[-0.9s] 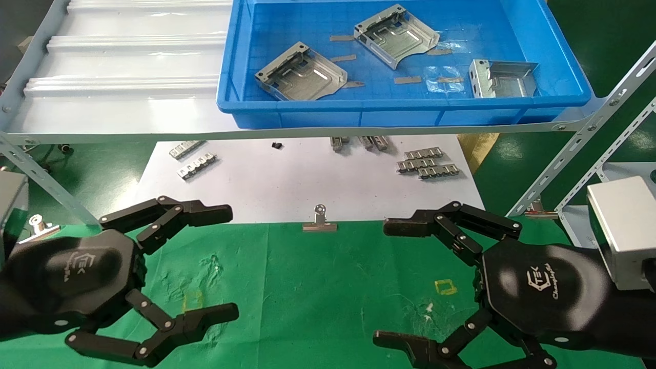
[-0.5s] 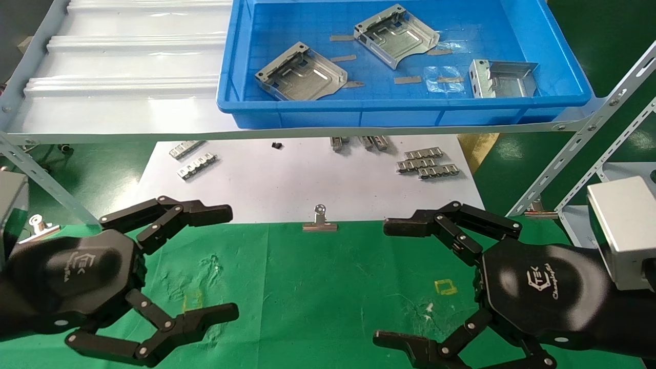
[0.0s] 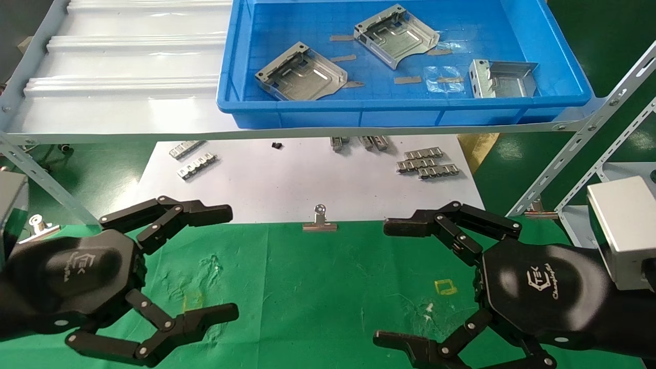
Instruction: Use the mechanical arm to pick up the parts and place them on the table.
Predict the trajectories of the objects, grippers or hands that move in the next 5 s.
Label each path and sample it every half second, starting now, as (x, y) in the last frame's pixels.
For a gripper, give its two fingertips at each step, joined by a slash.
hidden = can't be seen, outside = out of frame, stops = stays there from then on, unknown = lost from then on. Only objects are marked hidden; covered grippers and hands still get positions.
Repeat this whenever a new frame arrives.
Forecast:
stamped metal bracket: (396, 36) (396, 36) (396, 36) (396, 36) (396, 36) (396, 36) (396, 36) (394, 36) (392, 38) (389, 39) (391, 23)
robot's left gripper: (219, 263)/(212, 190) (219, 263)/(212, 190) (224, 255)/(217, 194) (231, 238)/(227, 205) (232, 225)/(231, 216) (232, 222)/(231, 218) (232, 222)/(231, 218) (232, 222)/(231, 218) (232, 223)/(231, 218) (232, 233)/(228, 209) (226, 250)/(220, 197)
robot's right gripper: (387, 350)/(389, 257) (387, 350)/(389, 257) (387, 350)/(389, 257) (387, 348)/(389, 256) (363, 187)/(384, 130) (345, 63)/(377, 31) (354, 63)/(385, 37) (361, 67)/(387, 46) (356, 69)/(371, 59) (358, 68)/(362, 65) (362, 44)/(364, 43)

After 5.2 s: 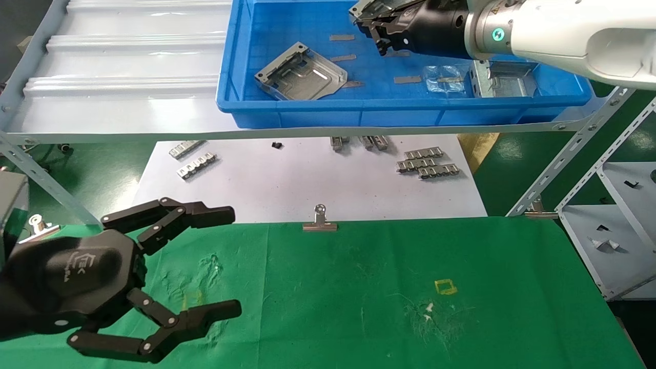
stamped metal bracket: (393, 12) (375, 17) (401, 107) (427, 197) (453, 287) (456, 271) (451, 272) (452, 278) stops
robot's right gripper: (363, 41)/(365, 39) (353, 66)/(354, 64) (370, 119)/(371, 116) (411, 214)/(410, 211) (450, 318)/(449, 315) (451, 309)/(450, 307) (450, 312)/(450, 310) (456, 319)/(455, 315) (442, 306)/(438, 290) (431, 304)/(425, 267) (403, 318)/(398, 267)

